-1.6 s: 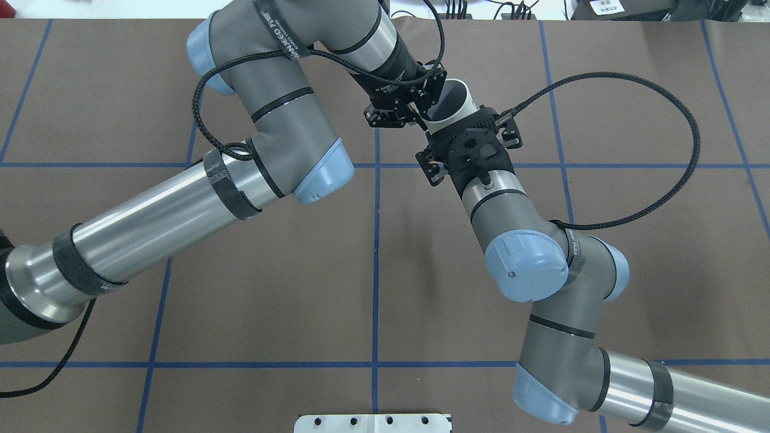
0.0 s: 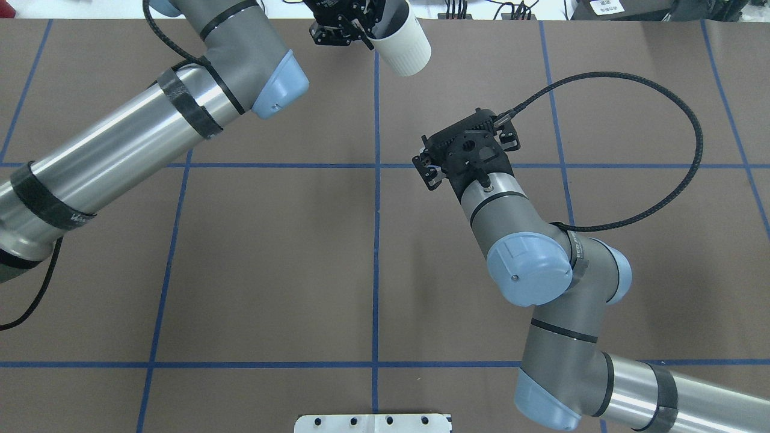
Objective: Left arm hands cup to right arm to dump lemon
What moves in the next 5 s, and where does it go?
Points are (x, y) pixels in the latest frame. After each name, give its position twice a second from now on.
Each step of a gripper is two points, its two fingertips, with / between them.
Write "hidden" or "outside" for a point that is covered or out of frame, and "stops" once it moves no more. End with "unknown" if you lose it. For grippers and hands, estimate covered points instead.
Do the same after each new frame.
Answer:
white mug: (401, 41) (336, 26) (260, 16) (185, 29) (90, 92) (43, 162) (54, 199) (62, 221) (63, 229) stops
robot's left gripper: (373, 47)/(375, 45) (313, 27)/(316, 26) (226, 12)/(228, 11) (157, 18)/(160, 16) (60, 87)/(63, 86) outside/(1, 162) (24, 203)/(27, 202) (31, 220)/(36, 219) (8, 221)/(55, 214) outside/(28, 188) outside
robot's right gripper: (427, 138)/(475, 113) (447, 123)/(494, 98) (509, 95)/(557, 74) (586, 88)/(636, 71) (675, 122)/(725, 111) (735, 172)/outside (742, 182)/outside (742, 183)/outside (742, 179)/outside (749, 172)/outside outside

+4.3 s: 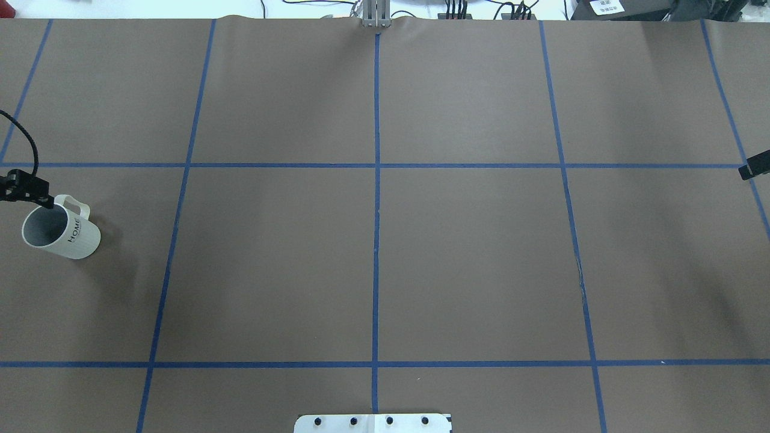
robot's left gripper: outside/(50, 204) outside outside outside outside stops
robot's right gripper: (742, 175)/outside (767, 165)/outside outside outside outside outside outside stops

